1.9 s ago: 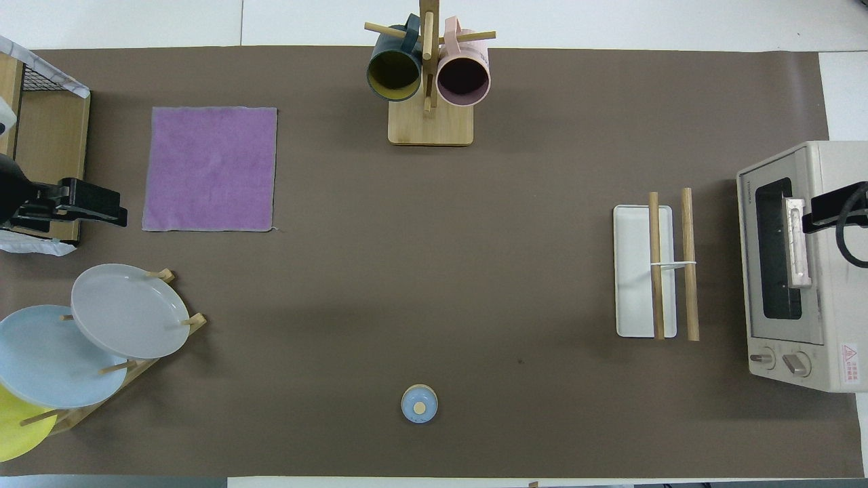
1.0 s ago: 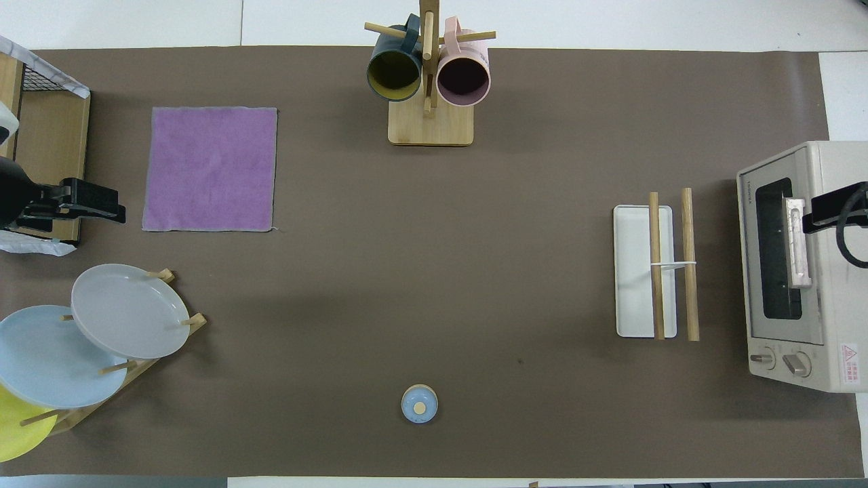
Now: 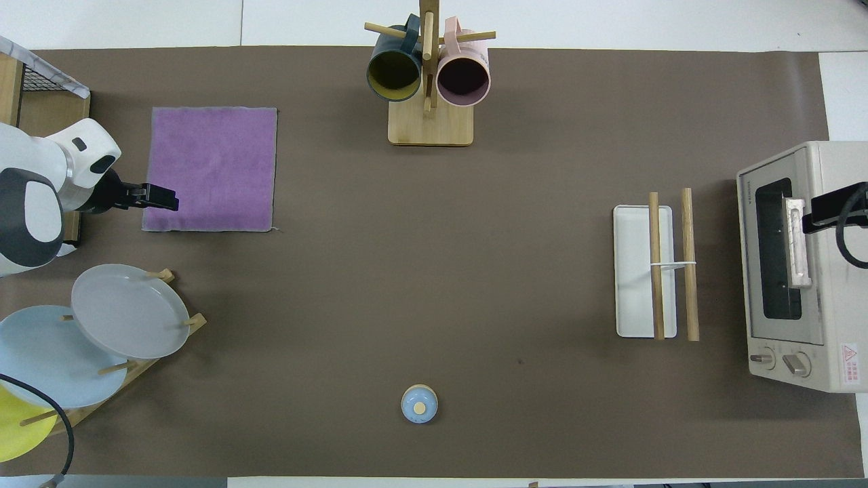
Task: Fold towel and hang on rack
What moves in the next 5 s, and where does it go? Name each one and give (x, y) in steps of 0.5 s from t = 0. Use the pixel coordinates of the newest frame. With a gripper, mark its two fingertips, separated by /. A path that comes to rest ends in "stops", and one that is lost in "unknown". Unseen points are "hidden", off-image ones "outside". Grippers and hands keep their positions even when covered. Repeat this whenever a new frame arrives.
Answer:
purple and gray towel: (210, 169) (210, 169) (210, 169) (210, 169) (210, 169) (210, 169) (210, 169) (212, 169) (213, 169) (215, 167) (232, 162)
robot's left gripper: (172, 202)/(125, 202) (173, 205)/(129, 203) (166, 209)/(125, 208) (165, 214)/(130, 212) (161, 214)/(136, 213) (155, 214)/(143, 214) (151, 214)/(150, 214) (161, 211)/(160, 211) (159, 197)/(159, 197) (159, 189)/(158, 189) (207, 179)/(206, 179)

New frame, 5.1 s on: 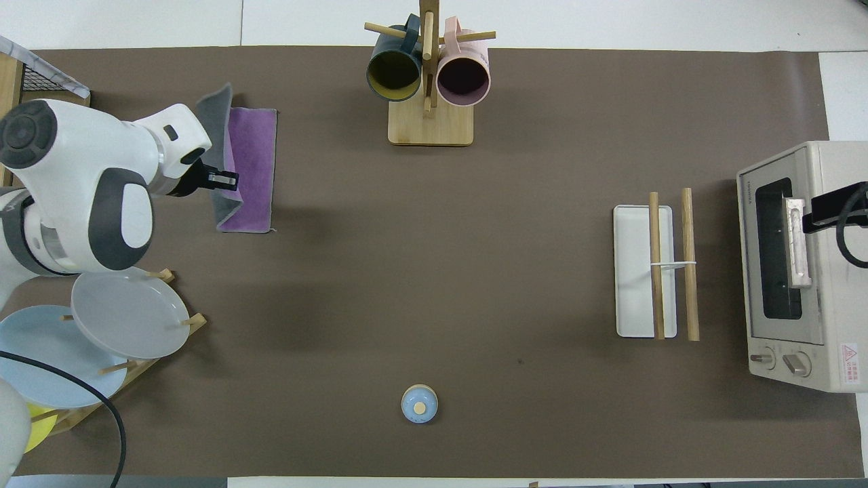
purple and gray towel: (239, 160) (256, 171) (256, 171) (256, 171) (256, 171) (256, 171) (256, 171) (256, 171) (258, 171) (259, 182) (291, 197)
robot's left gripper: (229, 181)/(228, 180) (270, 208)/(270, 208) (272, 215)/(246, 209) (233, 196)/(186, 187) (237, 202)/(195, 197) (239, 202)/(205, 198) (243, 201)/(212, 198) (240, 199)/(233, 198) (240, 198)/(239, 198) (226, 181)/(225, 181) (265, 181)/(265, 182)
robot's right gripper: outside/(812, 223) outside/(812, 223) outside/(812, 223) outside/(812, 223) outside/(812, 223) outside/(812, 223) outside/(812, 223) outside/(812, 223) outside/(812, 223) outside/(807, 224) (818, 227)/(754, 212)

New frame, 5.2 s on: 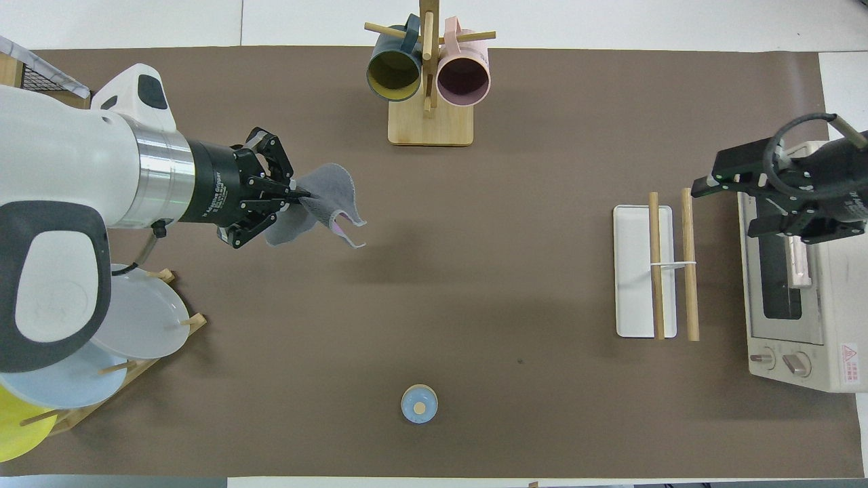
purple and gray towel: (315, 202) (415, 232) (488, 232) (487, 233) (487, 233) (486, 232) (484, 231) (484, 227) (497, 236) (558, 255) (629, 271)
robot's left gripper: (299, 192)/(298, 193) (405, 210)/(406, 211) (479, 226)/(480, 227) (477, 227)/(477, 228) (476, 225)/(477, 227) (476, 225)/(477, 227) (476, 225)/(477, 226) (476, 225)/(477, 226) (476, 224)/(479, 231) (448, 194)/(468, 264) (300, 162)/(290, 235)
robot's right gripper: (755, 226)/(702, 191) (623, 218)/(614, 138) (539, 215)/(544, 128) (541, 242)/(535, 158) (597, 267)/(578, 179) (519, 276)/(502, 192) (512, 254)/(500, 179) (499, 223)/(497, 215) (508, 230)/(507, 229) (571, 247)/(570, 246) (652, 270)/(651, 269)

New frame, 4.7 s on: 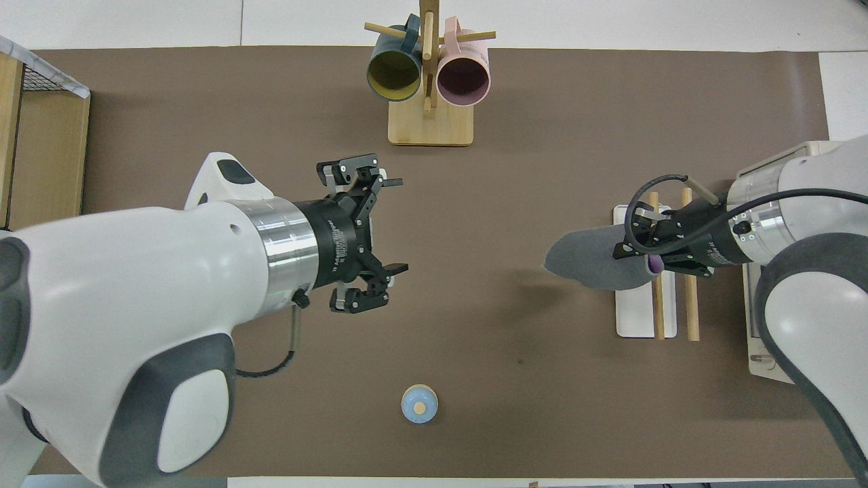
purple and gray towel: (605, 258) (648, 281) (675, 284) (681, 277) (682, 273) (685, 271) (659, 272) stops
robot's left gripper: (393, 182)/(401, 260) (225, 153)/(204, 219) (145, 190)/(81, 220) (126, 215)/(50, 221) (142, 227)/(70, 231) (130, 222)/(55, 227) (130, 223)/(56, 228) (126, 223)/(51, 227) stops
robot's right gripper: (620, 254)/(618, 253) (667, 278)/(666, 277) (707, 280)/(706, 280) (726, 276)/(725, 276) (730, 268)/(729, 268) (737, 270)/(732, 269) (768, 271)/(720, 267) (796, 262)/(737, 258) outside/(802, 252) outside/(830, 256) outside/(824, 249)

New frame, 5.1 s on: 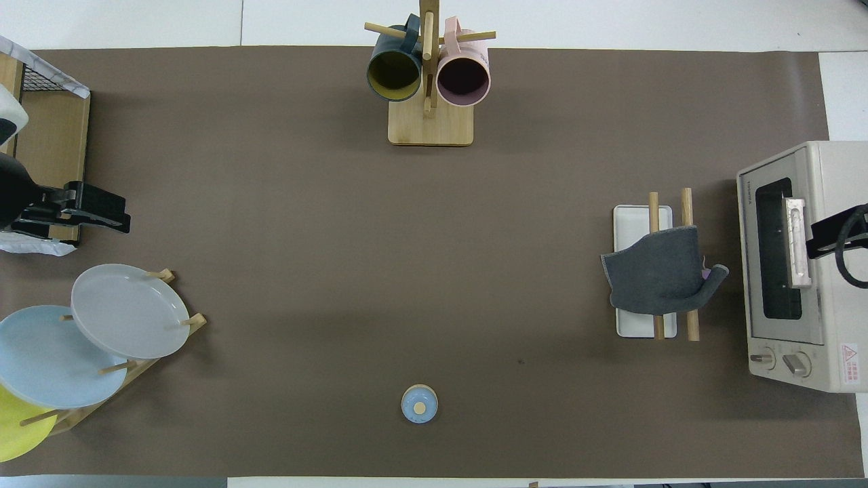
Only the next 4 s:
robot's right gripper: outside/(817, 248) outside/(815, 242) outside/(834, 241) outside/(830, 243) outside/(834, 236) outside/(831, 218) outside/(830, 218) outside/(820, 217) outside/(816, 217)

